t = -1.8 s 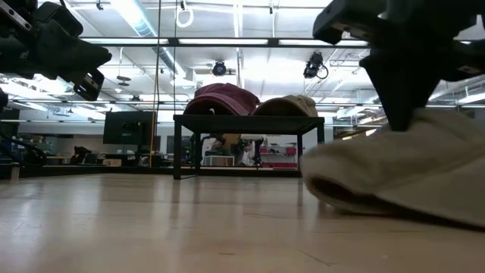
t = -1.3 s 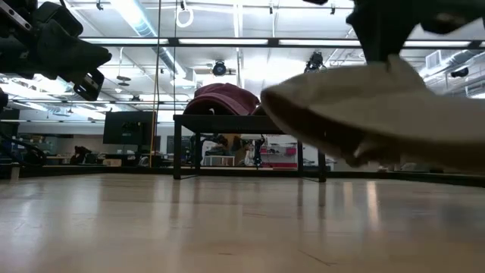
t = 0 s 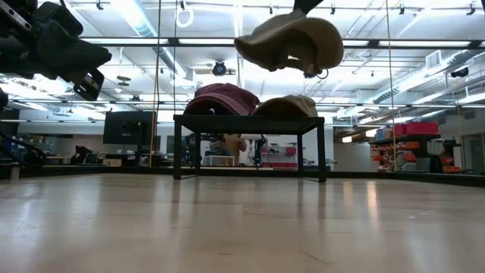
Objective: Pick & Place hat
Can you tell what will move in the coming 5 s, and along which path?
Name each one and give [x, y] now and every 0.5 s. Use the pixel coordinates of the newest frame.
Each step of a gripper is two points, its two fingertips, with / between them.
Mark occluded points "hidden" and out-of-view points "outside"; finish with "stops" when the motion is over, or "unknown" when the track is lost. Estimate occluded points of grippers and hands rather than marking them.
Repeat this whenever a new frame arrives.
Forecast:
tan baseball cap: [289, 42] [277, 57] [278, 68] [283, 78] [287, 89] [286, 91] stops
robot's right gripper: [296, 23]/[296, 23] [285, 41]/[285, 41] [286, 62]/[286, 62] [287, 73]/[287, 73] [285, 74]/[285, 74] [283, 76]/[283, 76] [281, 75]/[281, 75] [278, 73]/[274, 69] [281, 67]/[274, 60] [286, 50]/[280, 44] [298, 23]/[287, 27]

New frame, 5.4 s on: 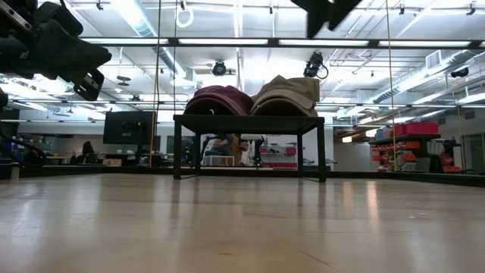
robot's right gripper: [331, 29]/[312, 38] [430, 46]/[391, 60] outside outside outside outside outside outside outside outside outside

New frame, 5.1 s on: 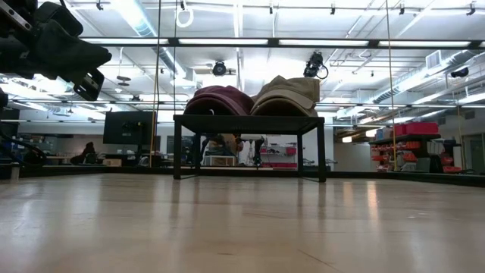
tan baseball cap: hidden [470, 64] [443, 57] [408, 77] [378, 143] [371, 159] [370, 163] [371, 167] stops
robot's right gripper: outside outside [456, 12]/[456, 12] [394, 58]/[394, 58] [370, 118]/[370, 118] [362, 134]/[362, 134] [371, 135]/[360, 133] [360, 99]/[337, 92] [337, 36]/[327, 44] [352, 49]/[345, 63] [372, 31]/[365, 51]

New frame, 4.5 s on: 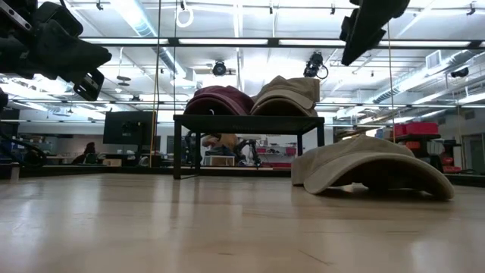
robot's right gripper: [352, 49]/[345, 63] [372, 31]/[365, 51] [373, 59]/[374, 73] [370, 63]/[370, 76] [353, 52]/[352, 68] [344, 46]/[341, 62] [342, 45]/[338, 61] [338, 42]/[333, 58] [331, 45]/[335, 61] [345, 58]/[356, 71] [344, 66]/[357, 76]

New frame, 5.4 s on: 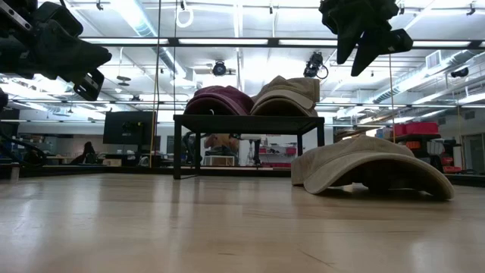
robot's right gripper: [340, 63]/[353, 75] [337, 62]/[351, 74] [341, 62]/[355, 74] [353, 95]/[369, 106] [351, 111]/[370, 120] [351, 136]/[372, 140] [350, 139]/[371, 144] [349, 148]/[370, 152] [355, 149]/[367, 151] [360, 150]/[361, 150] [360, 150]/[361, 150]

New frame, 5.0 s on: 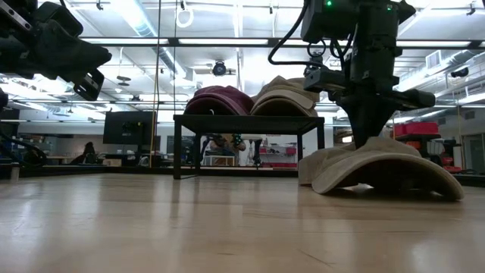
tan baseball cap: [379, 168] [376, 157] [350, 124] [332, 92] [323, 66] [310, 44] [302, 42] [291, 51] [289, 69] [287, 71] [286, 78]
robot's right gripper: [360, 150]/[361, 150] [359, 142]/[360, 142] [337, 104]/[338, 104] [322, 71]/[323, 72] [319, 44]/[320, 45] [309, 17]/[310, 17] [307, 25]/[307, 26] [293, 35]/[293, 35] [284, 52]/[284, 52] [280, 54]/[281, 54] [278, 63]/[278, 63]

